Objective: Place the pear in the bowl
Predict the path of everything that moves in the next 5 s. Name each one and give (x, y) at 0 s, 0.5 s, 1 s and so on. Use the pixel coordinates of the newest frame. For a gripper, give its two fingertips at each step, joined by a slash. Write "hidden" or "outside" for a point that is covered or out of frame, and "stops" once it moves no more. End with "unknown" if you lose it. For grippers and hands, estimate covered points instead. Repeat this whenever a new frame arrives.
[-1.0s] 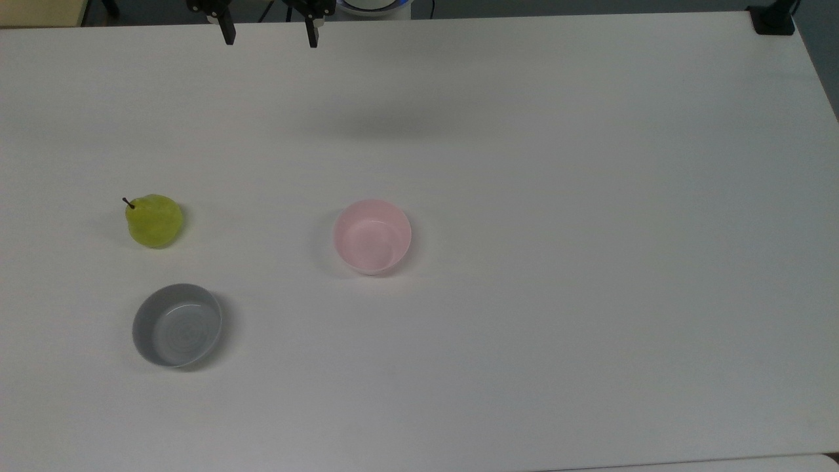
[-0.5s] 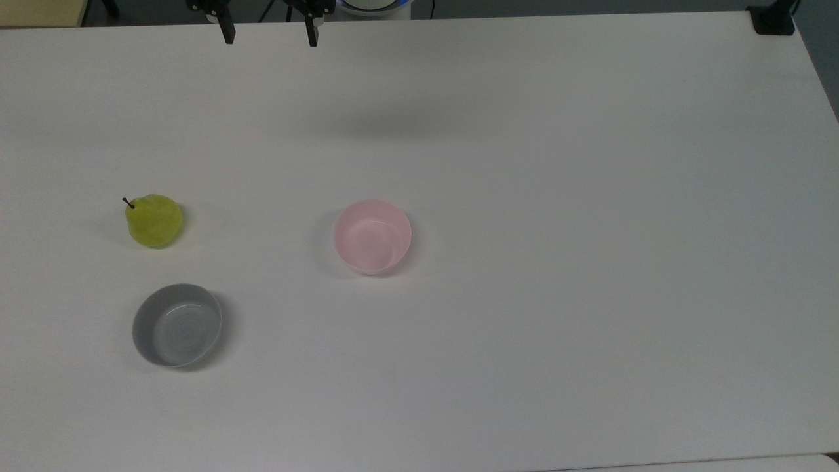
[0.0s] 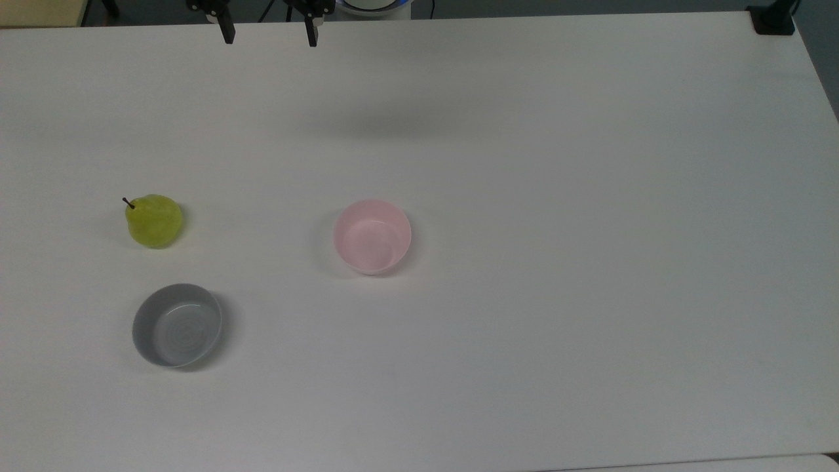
green pear: (155, 222) (155, 222) (155, 222) (155, 222) (155, 222) (155, 222) (155, 222) (147, 223) (146, 224) (149, 206) (165, 161)
gripper: (234, 39)/(310, 41) (221, 45)/(297, 37) (152, 83)/(227, 76) (109, 147)/(180, 141) (105, 172)/(172, 169) (106, 192)/(170, 191) (104, 208)/(167, 208) (115, 216)/(158, 216) (120, 217)/(152, 216) (122, 204)/(154, 204) (134, 149)/(168, 147)

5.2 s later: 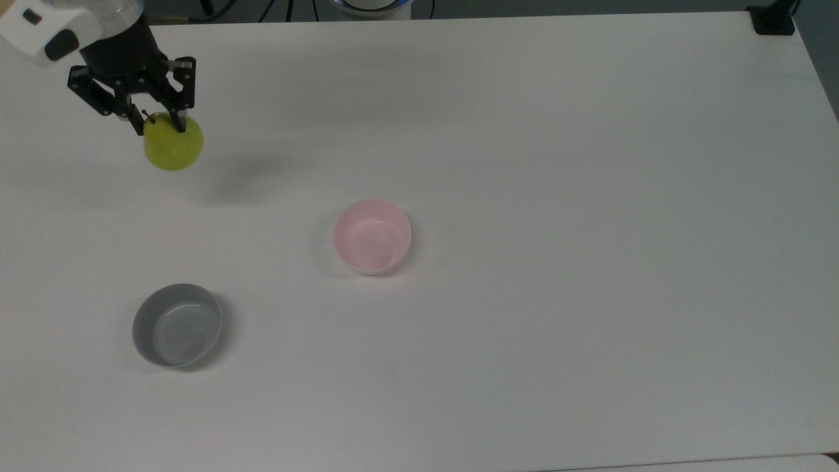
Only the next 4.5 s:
green pear: (173, 140) (245, 114) (332, 136) (356, 205) (367, 232) (372, 244) stops
gripper: (145, 131)/(180, 128) (216, 101)/(253, 98) (308, 124)/(344, 120) (333, 194)/(366, 191) (347, 224)/(378, 221) (352, 238)/(383, 235) (337, 234)/(397, 229) (308, 163)/(375, 158) (257, 32)/(332, 30) (226, 11)/(300, 10)

